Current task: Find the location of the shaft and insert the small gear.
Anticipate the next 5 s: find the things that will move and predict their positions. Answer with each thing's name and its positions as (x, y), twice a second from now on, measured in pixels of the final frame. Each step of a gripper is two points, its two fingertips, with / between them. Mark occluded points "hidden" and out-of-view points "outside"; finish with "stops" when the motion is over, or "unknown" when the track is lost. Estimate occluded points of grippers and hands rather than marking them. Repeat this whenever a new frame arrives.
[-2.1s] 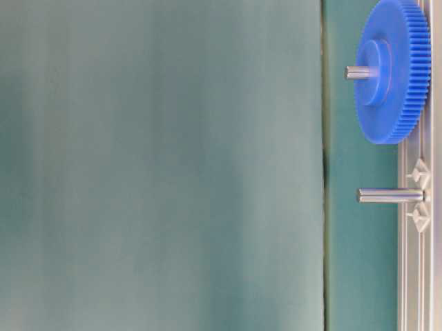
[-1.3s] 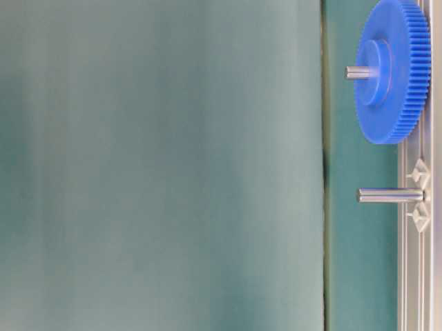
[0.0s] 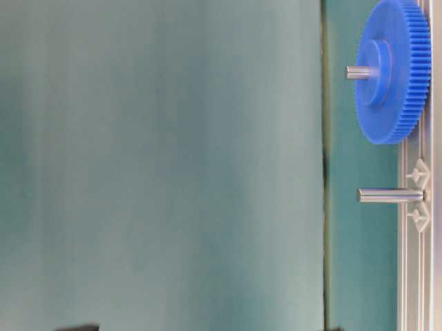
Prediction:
black robot gripper: outside (421, 303)/(416, 295) (433, 284)/(430, 277) (441, 268)/(441, 262) (441, 269)/(441, 263) (441, 262)/(441, 255) (441, 262)/(441, 251) (441, 259)/(441, 244) (441, 250)/(441, 240) stops

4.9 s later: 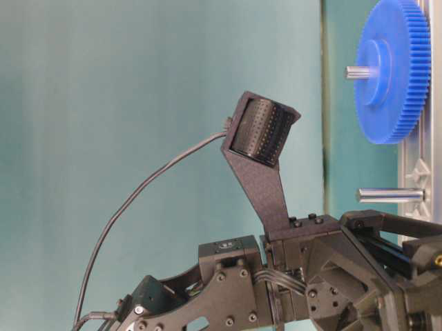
small blue gear: hidden hidden hidden (438, 252) (383, 241) (336, 225) (307, 213) (305, 203) (331, 195) (353, 194) (355, 196)
black robot gripper: (441, 252)/(441, 243) (441, 251)/(441, 244) (441, 254)/(441, 247) (439, 274)/(436, 253) (380, 255)/(370, 239) (330, 235)/(320, 222) (301, 222)/(295, 210) (299, 211)/(295, 201) (327, 201)/(323, 194) (351, 199)/(346, 193) (353, 200)/(349, 194)

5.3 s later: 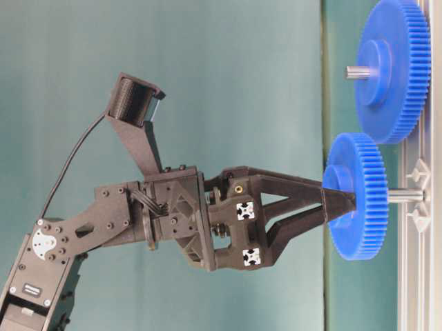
small blue gear: (356, 197) (362, 196) (370, 196) (381, 196) (406, 195) stops
black robot gripper: (355, 201)/(351, 195) (360, 201)/(356, 195) (367, 201)/(365, 195) (360, 199)/(361, 195) (349, 196)/(347, 194) (346, 200)/(345, 198) (340, 203)/(340, 201) (323, 204)/(324, 201) (314, 205)/(315, 202) (312, 205)/(313, 202) (309, 204)/(311, 201)

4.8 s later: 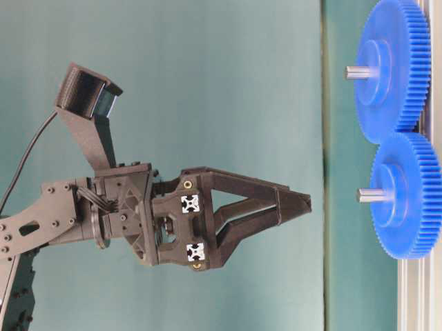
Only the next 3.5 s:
black robot gripper: (309, 204)/(311, 201) (309, 204)/(311, 201) (309, 204)/(311, 201) (309, 204)/(311, 201) (308, 202)/(309, 199) (305, 201)/(306, 199) (305, 204)/(306, 201) (300, 200)/(300, 197)

